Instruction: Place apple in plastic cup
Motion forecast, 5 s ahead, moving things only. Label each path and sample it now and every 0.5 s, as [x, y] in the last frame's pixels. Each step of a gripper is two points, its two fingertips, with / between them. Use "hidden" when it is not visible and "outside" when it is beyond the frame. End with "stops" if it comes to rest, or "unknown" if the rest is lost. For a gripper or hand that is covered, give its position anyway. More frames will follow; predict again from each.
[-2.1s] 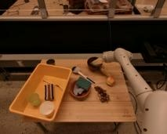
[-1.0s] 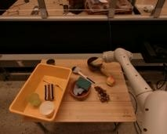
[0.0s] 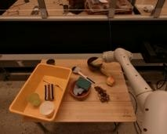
red-yellow apple: [111, 81] [111, 81] [111, 81] [111, 81] [111, 81] [111, 81] [111, 80] [111, 76] [107, 68] [91, 65] [74, 68]
robot's right gripper: [94, 62]/[103, 53] [95, 62]/[104, 53] [104, 64]/[113, 54] [108, 72]/[117, 61] [109, 80]/[116, 69] [108, 82]/[114, 71] [109, 80]/[112, 75] [110, 74]/[110, 74] [108, 66]/[108, 65] [91, 63]/[91, 62] [74, 65]/[74, 64]

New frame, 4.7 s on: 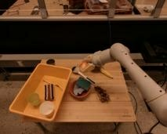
red-yellow apple: [84, 66] [67, 69] [63, 70] [56, 71] [42, 75] [36, 82] [30, 88] [28, 92] [28, 92] stops
robot's right gripper: [84, 63]/[84, 62] [66, 66]/[66, 65] [58, 68]/[58, 67] [56, 69]/[55, 68] [36, 73]/[35, 72] [15, 84]/[15, 82] [20, 90]/[19, 89] [26, 90]/[25, 89] [25, 92]/[25, 91] [26, 92]/[25, 91] [30, 97]/[24, 88]

